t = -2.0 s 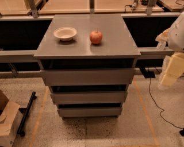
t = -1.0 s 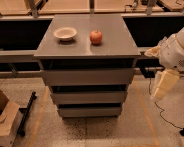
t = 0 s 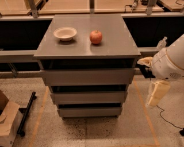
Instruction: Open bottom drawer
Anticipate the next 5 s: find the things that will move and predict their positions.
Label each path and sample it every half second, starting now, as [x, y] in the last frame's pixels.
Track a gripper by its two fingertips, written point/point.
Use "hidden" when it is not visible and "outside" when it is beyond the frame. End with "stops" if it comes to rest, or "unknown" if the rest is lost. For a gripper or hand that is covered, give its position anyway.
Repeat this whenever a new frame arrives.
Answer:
robot gripper: [137, 62]/[149, 107] [132, 69]/[142, 112] [128, 75]/[135, 115] [126, 77]/[133, 116] [125, 80]/[131, 117] [122, 89]/[126, 125] [118, 97]/[120, 130] [117, 100]/[117, 132] [115, 102]/[114, 132] [112, 102]/[110, 130] [111, 104]/[108, 129]

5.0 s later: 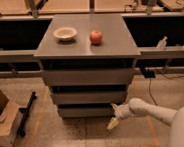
robot gripper: [111, 104]/[108, 129] [111, 104]/[108, 128] [110, 105]/[107, 128] [113, 107]/[108, 129] [113, 107]/[108, 127] [113, 105]/[107, 124] [112, 103]/[106, 121] [113, 105]/[106, 124] [113, 106]/[106, 125] [113, 108]/[106, 122] [111, 111]/[107, 121]

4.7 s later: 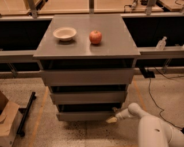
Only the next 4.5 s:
grey drawer: [89, 113] [90, 115] [90, 116] [90, 115] [90, 116] [90, 118] [90, 118] [90, 122] [90, 123] [90, 125]
robot gripper: [112, 108]/[106, 121] [110, 112]/[107, 121] [108, 115]/[107, 121] [110, 112]/[106, 125] [113, 113]/[107, 130] [114, 116]/[108, 133] [114, 117]/[108, 135] [113, 124]/[108, 140] [114, 127]/[109, 142] [114, 131]/[110, 146]

